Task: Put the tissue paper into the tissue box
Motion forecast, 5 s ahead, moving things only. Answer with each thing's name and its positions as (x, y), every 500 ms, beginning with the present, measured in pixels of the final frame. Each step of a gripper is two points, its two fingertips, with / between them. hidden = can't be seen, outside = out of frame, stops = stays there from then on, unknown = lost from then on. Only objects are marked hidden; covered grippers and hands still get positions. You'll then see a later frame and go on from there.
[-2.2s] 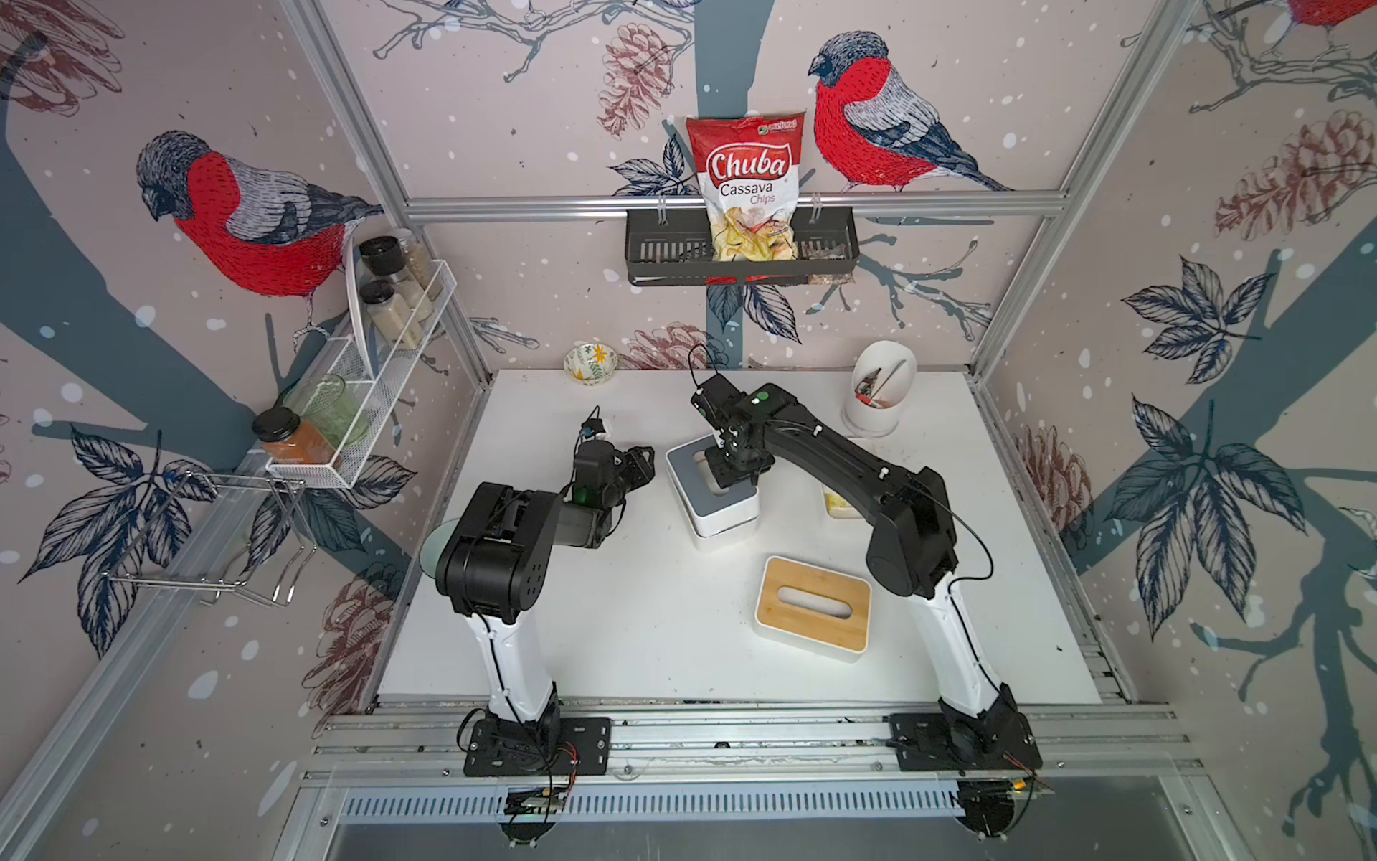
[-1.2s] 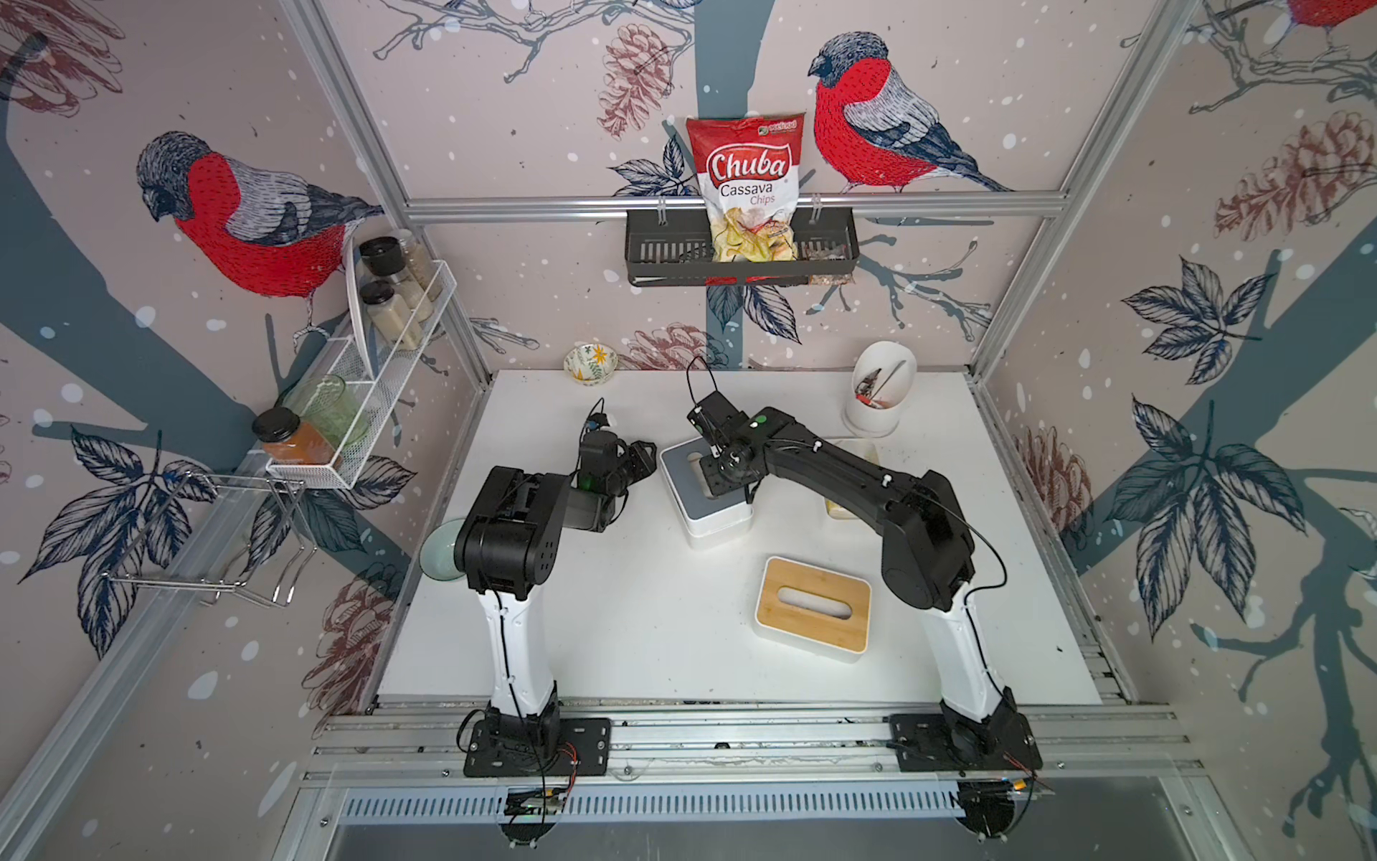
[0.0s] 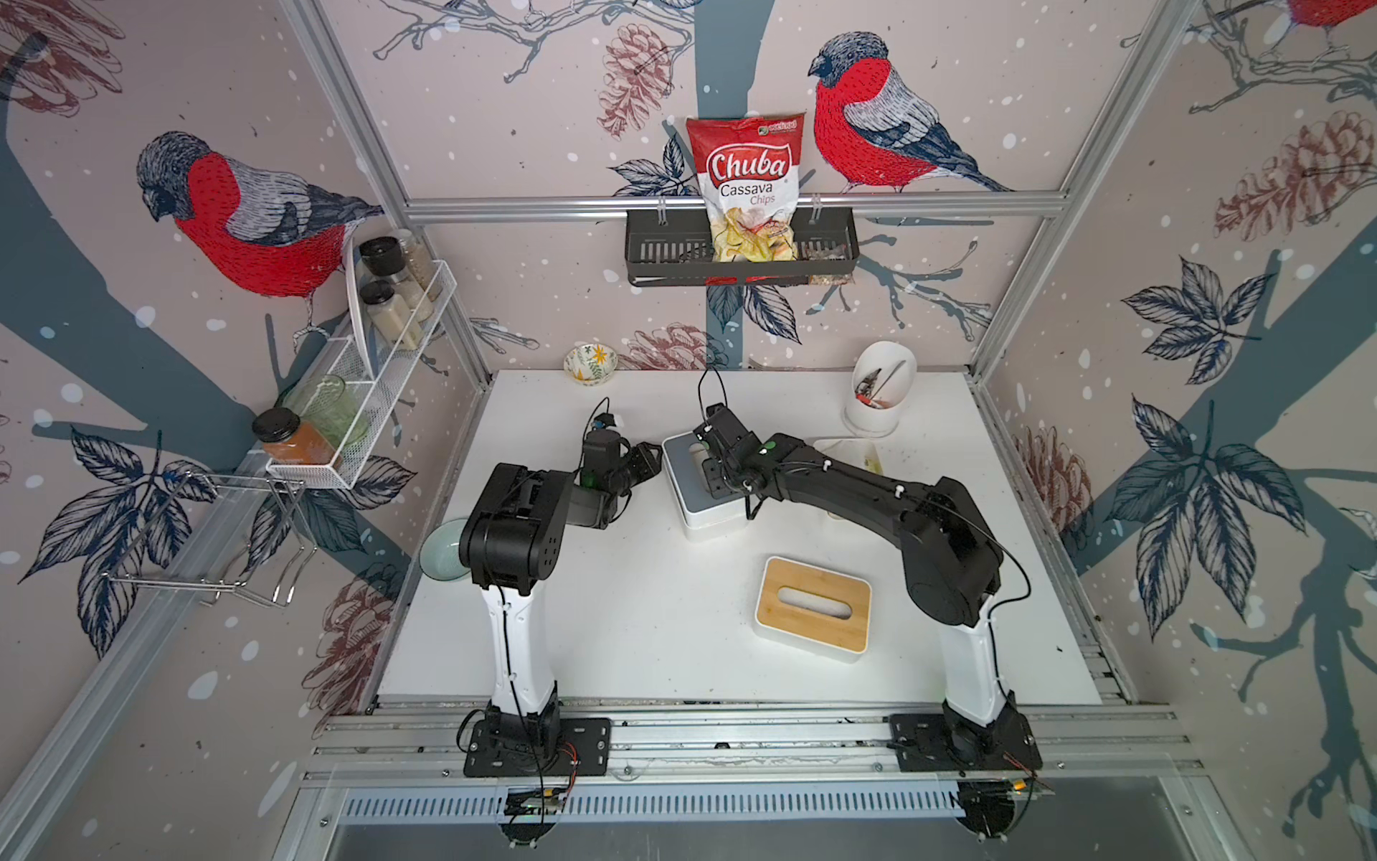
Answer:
robot's right gripper: (714, 474)/(737, 466) (714, 470)/(737, 463) (714, 469)/(737, 462) (715, 471)/(738, 464) (714, 470)/(738, 463) (712, 468)/(741, 460) (718, 472)/(750, 461) (702, 481)/(732, 465) (714, 463)/(744, 450) (728, 463)/(759, 454) (744, 459)/(777, 454)

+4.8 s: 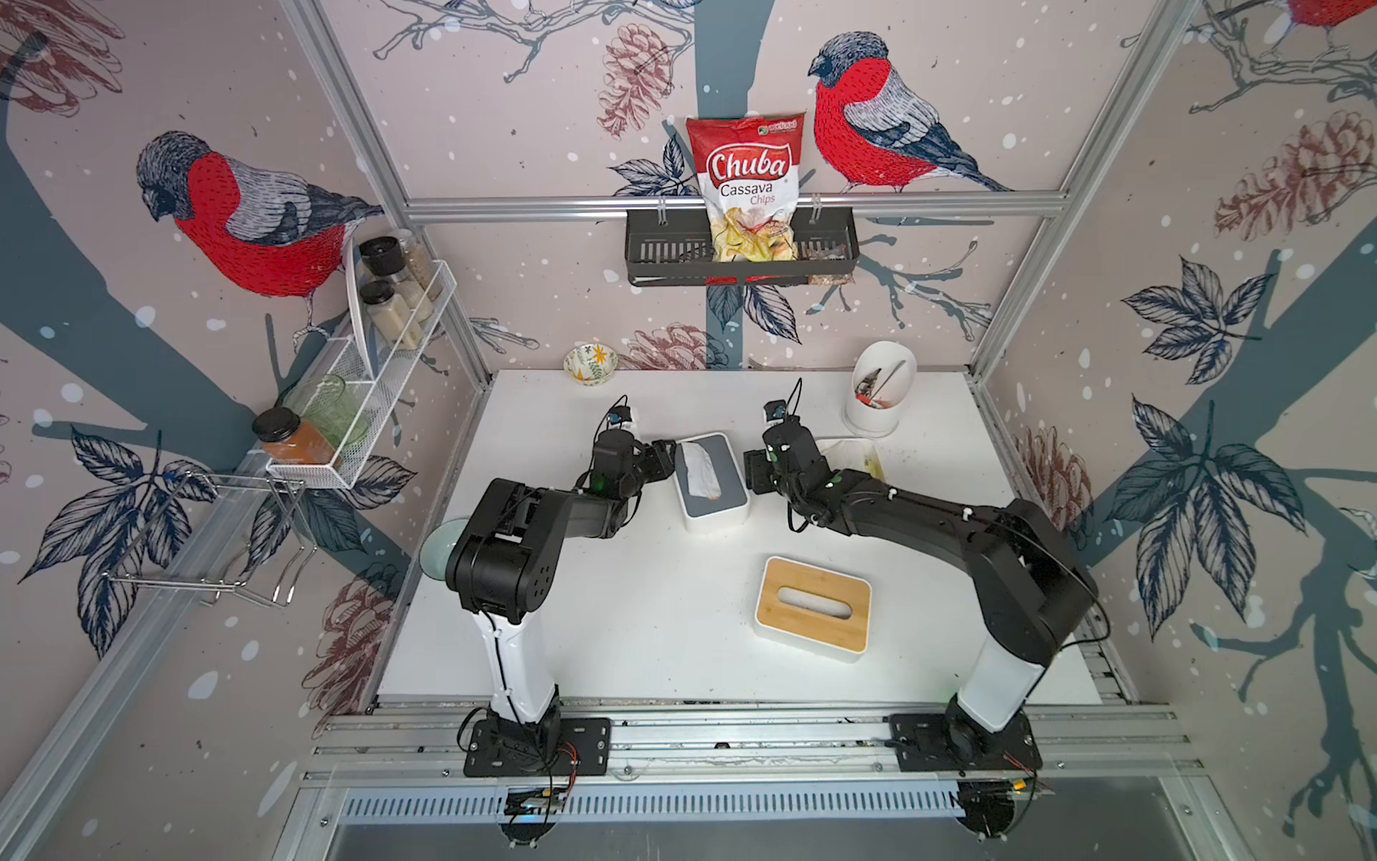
white tissue box with grey lid: (710, 480) (711, 479) (712, 478) (697, 481) (679, 485) (668, 482) (661, 470) (661, 461) stops
robot's left gripper: (654, 448)/(674, 443) (646, 459)/(666, 451) (661, 467)/(678, 458) (644, 458)/(663, 450) (618, 459)/(639, 451) (606, 464)/(626, 455) (607, 464)/(626, 455) (603, 464)/(623, 455) (677, 448)/(697, 446) (757, 451)/(776, 454) (801, 469)/(819, 475)
robot's right gripper: (745, 458)/(779, 452) (744, 462)/(774, 460) (729, 472)/(756, 470) (712, 475)/(731, 476) (686, 485)/(706, 486) (676, 520)/(706, 512) (675, 524)/(707, 510) (676, 501)/(709, 488) (758, 467)/(808, 460) (890, 480)/(922, 493) (887, 493)/(911, 503)

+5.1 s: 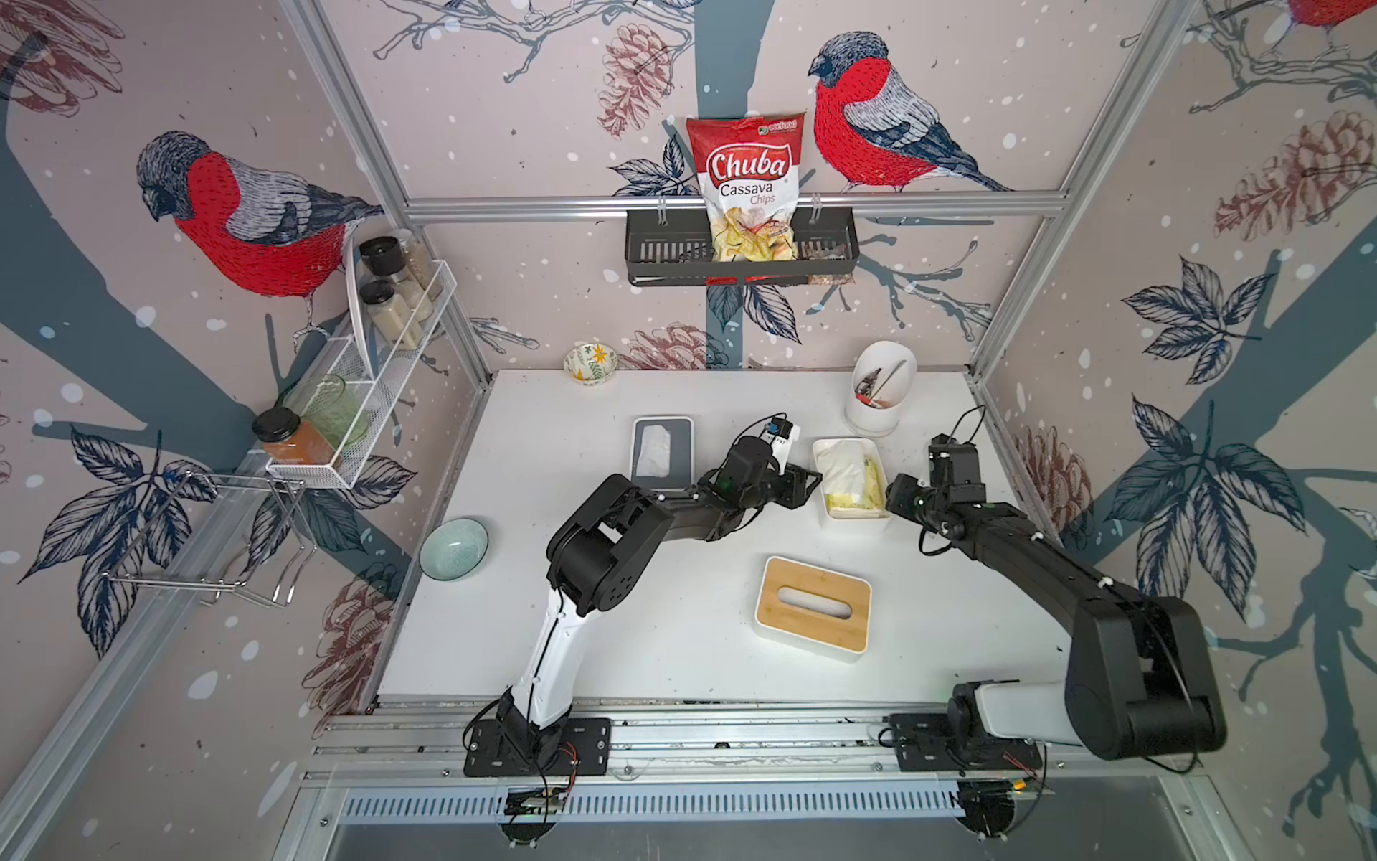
yellow tissue pack in white tray: (850, 478) (848, 478) (822, 476) (786, 469) (770, 469) stops
white tissue box with wooden lid: (813, 607) (813, 607) (813, 607) (813, 607) (813, 607) (813, 607) (813, 607) (813, 607) (807, 603) (793, 595) (785, 593)
robot's left gripper: (804, 470)/(822, 477) (807, 472)/(822, 478) (783, 465)/(797, 469) (739, 461)/(753, 462) (729, 466)/(742, 466) (721, 466)/(736, 466) (718, 459)/(735, 461) (708, 453)/(726, 455) stops
robot's right gripper: (888, 491)/(911, 500) (882, 494)/(901, 501) (850, 489)/(859, 491) (812, 475)/(817, 475) (801, 479)/(809, 480) (787, 477)/(822, 477) (788, 562)/(838, 546) (791, 581)/(843, 561) (797, 595)/(848, 574) (791, 579)/(816, 570) (785, 585)/(824, 574)

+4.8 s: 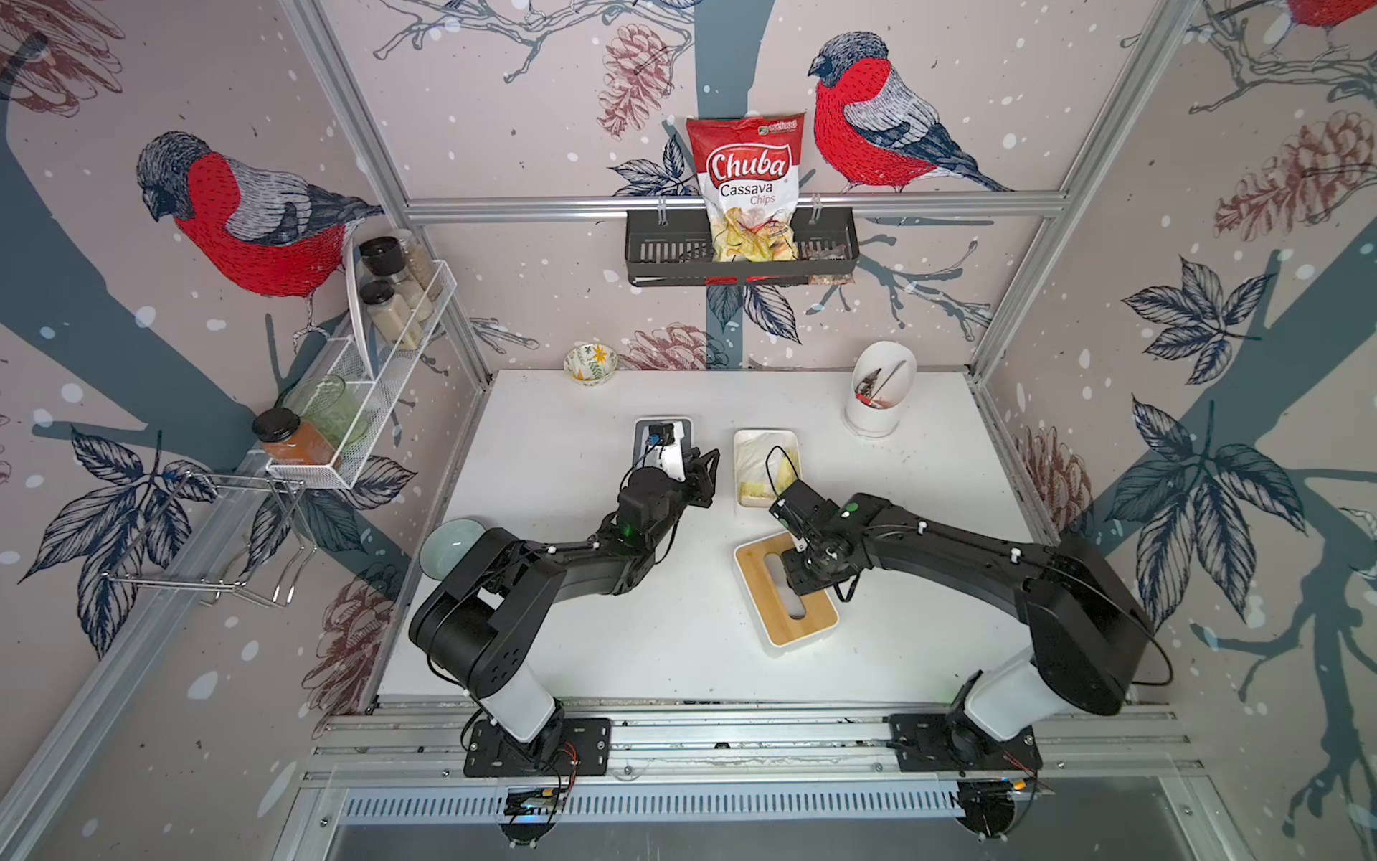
yellow tissue pack in white tray: (766, 469) (766, 469) (766, 469) (766, 469) (766, 469) (770, 474) (777, 484) (783, 493) stops
white tissue box with wooden lid: (785, 592) (785, 594) (777, 575) (784, 499) (784, 446) (775, 456) (781, 467) (783, 478) stops
robot's right gripper: (793, 583)/(814, 576) (784, 591)/(822, 579) (782, 573)/(806, 565) (819, 462)/(844, 464) (790, 447)/(813, 450) (780, 456)/(803, 458) (787, 466)/(810, 467) (789, 476)/(813, 473) stops

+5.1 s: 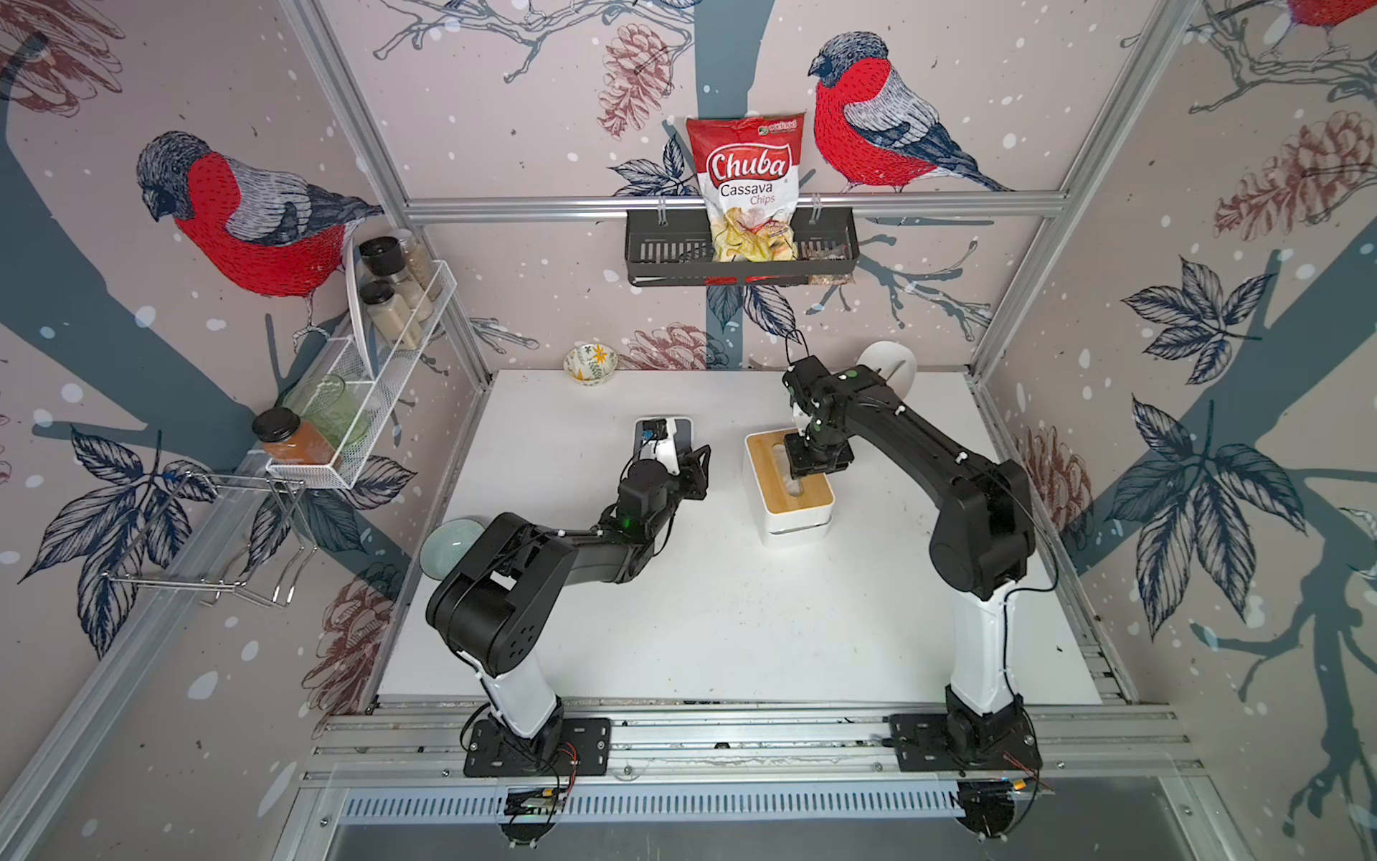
robot's left gripper: (691, 448)/(708, 448) (691, 448)/(708, 448) (691, 448)/(708, 448) (691, 447)/(708, 448) (692, 447)/(709, 447) (695, 447)/(712, 447) (697, 448)/(714, 448) (703, 444)/(720, 444) (722, 446)/(737, 447) (729, 446)/(744, 447) (712, 439)/(725, 438)
robot's right gripper: (793, 476)/(817, 473) (801, 482)/(826, 478) (792, 484)/(816, 480) (790, 496)/(814, 491) (788, 491)/(811, 487) (791, 483)/(815, 478) (787, 481)/(810, 477) (787, 488)/(811, 484) (787, 484)/(811, 481) (787, 498)/(818, 493) (807, 494)/(859, 490)

